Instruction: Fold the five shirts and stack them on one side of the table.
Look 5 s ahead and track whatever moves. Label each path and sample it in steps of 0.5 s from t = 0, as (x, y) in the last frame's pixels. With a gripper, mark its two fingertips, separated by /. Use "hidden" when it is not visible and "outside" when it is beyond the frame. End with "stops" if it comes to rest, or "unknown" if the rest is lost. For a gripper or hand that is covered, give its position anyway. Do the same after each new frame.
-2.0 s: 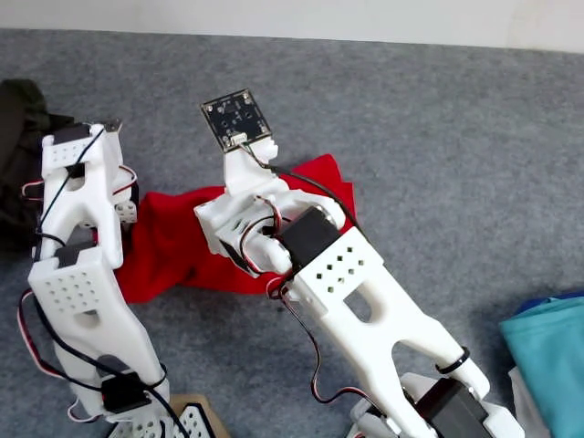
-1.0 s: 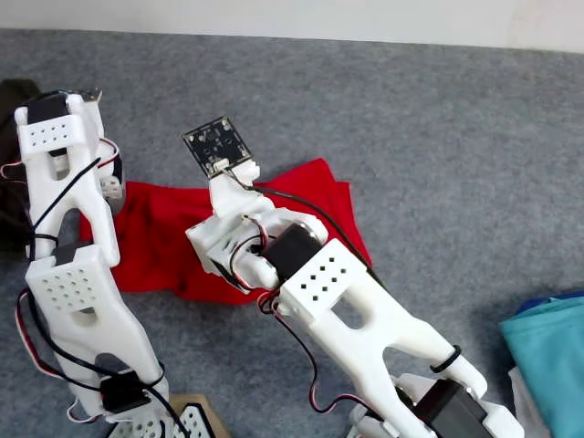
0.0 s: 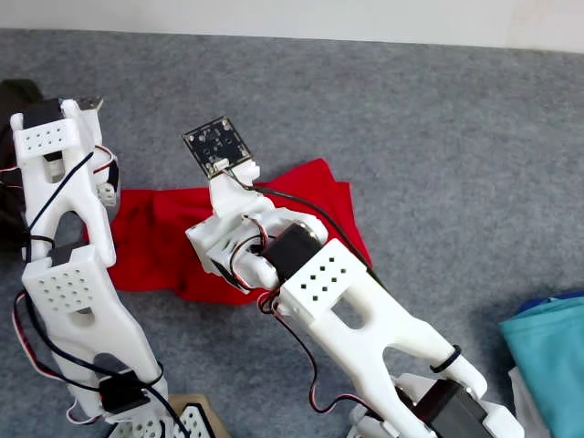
left gripper: (109, 224)/(99, 226) (104, 207)/(94, 209) (99, 190)/(89, 193) (99, 179)/(80, 183) (84, 193)/(64, 201) (108, 235)/(84, 240) (109, 215)/(100, 218) (117, 191)/(108, 193) (118, 182)/(109, 184) (117, 193)/(106, 197) (127, 205)/(116, 208)
right gripper: (212, 246)/(221, 241) (197, 236)/(217, 232) (182, 225)/(214, 223) (195, 235)/(206, 228) stops

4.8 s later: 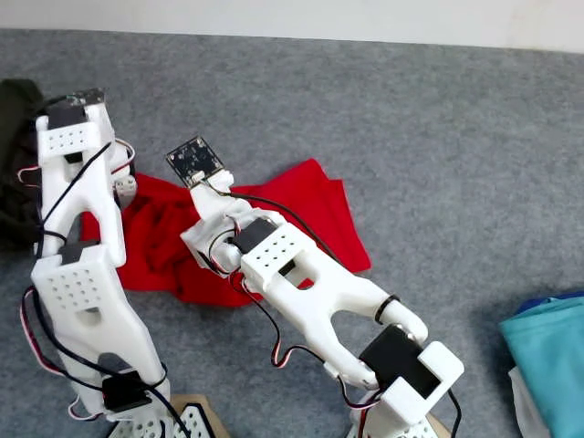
left gripper: (123, 213)/(111, 216) (133, 193)/(124, 196) (119, 198)/(107, 201) (105, 202)/(89, 207) (101, 204)/(79, 211) (110, 204)/(81, 212) (124, 206)/(88, 215) (156, 215)/(119, 220) (175, 223)/(141, 224) (175, 228)/(152, 229) (175, 233)/(162, 233)
right gripper: (200, 235)/(208, 229) (200, 235)/(208, 229) (198, 234)/(207, 228) (196, 233)/(205, 227) (193, 229)/(203, 223) (189, 221)/(200, 214) (196, 218)/(208, 210) (249, 236)/(263, 231) (280, 246)/(296, 243) stops

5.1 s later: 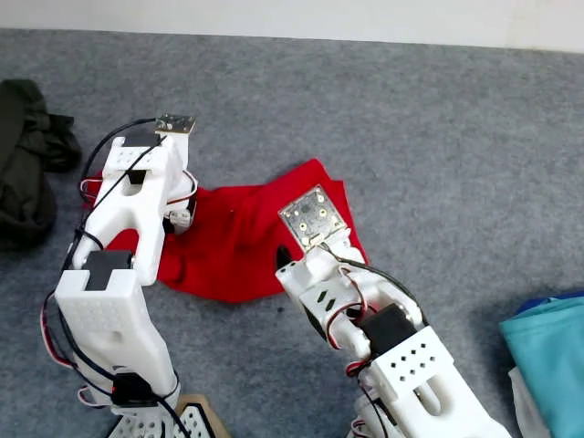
red shirt: (217, 229) (214, 226) (212, 222) stops
left gripper: (175, 234)/(164, 234) (155, 220)/(145, 221) (135, 207)/(125, 209) (150, 202)/(106, 210) (141, 211)/(89, 221) (129, 219)/(76, 231) (120, 226)/(82, 235) (112, 233)/(88, 239) (115, 239)/(100, 242) (134, 242)/(121, 243) (150, 244)/(138, 244)
right gripper: (281, 246)/(297, 243) (278, 251)/(293, 247) (275, 256)/(290, 252) (273, 259)/(288, 255) (272, 259)/(288, 255) (270, 259)/(285, 255) (261, 260)/(274, 254) (253, 261)/(263, 254) (247, 261)/(256, 254) stops

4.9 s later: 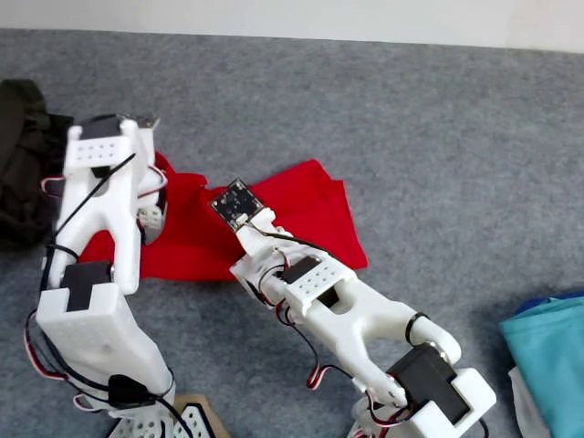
left gripper: (150, 245)/(137, 245) (153, 242)/(142, 242) (151, 204)/(141, 204) (146, 155)/(137, 156) (108, 144)/(97, 147) (113, 167)/(97, 171) (118, 188)/(103, 191) (122, 209)/(110, 212) (126, 226)/(115, 229) stops
right gripper: (247, 261)/(256, 254) (247, 261)/(256, 254) (247, 261)/(256, 254) (247, 261)/(256, 254) (247, 261)/(256, 254) (247, 261)/(256, 254) (251, 232)/(265, 228) (256, 202)/(273, 203) (264, 180)/(284, 183) (291, 186)/(307, 186) (318, 191)/(330, 189)

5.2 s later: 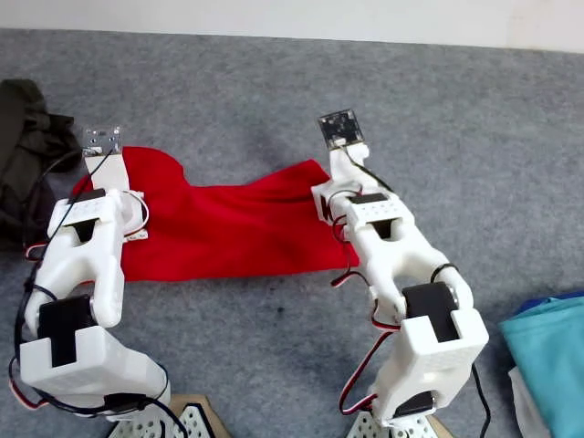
left gripper: (128, 226)/(117, 229) (128, 226)/(117, 229) (128, 226)/(117, 229) (128, 226)/(117, 229) (128, 226)/(117, 229) (128, 226)/(117, 229) (110, 223)/(99, 227) (104, 206)/(91, 211) (108, 180)/(90, 186) (116, 162)/(95, 169) (127, 168)/(104, 174)
right gripper: (328, 193)/(339, 191) (324, 182)/(338, 180) (311, 178)/(324, 175) (322, 175)/(332, 173) (345, 169)/(355, 169) (348, 183)/(358, 183) (350, 184)/(360, 184) (349, 184)/(359, 184) (347, 184)/(357, 184) (346, 186)/(356, 185) (345, 190)/(355, 189)

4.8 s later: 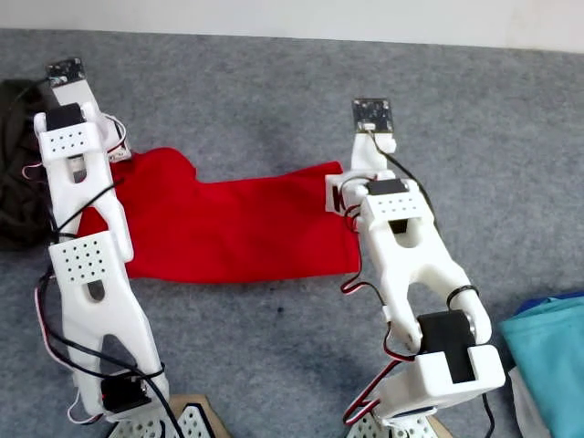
left gripper: (126, 167)/(104, 173) (129, 170)/(104, 175) (136, 169)/(117, 174) (144, 177)/(118, 183) (134, 166)/(117, 170) (130, 158)/(113, 163) (131, 151)/(106, 160) (131, 145)/(99, 156) (135, 150)/(110, 157) (129, 153)/(110, 159) (117, 156)/(104, 160)

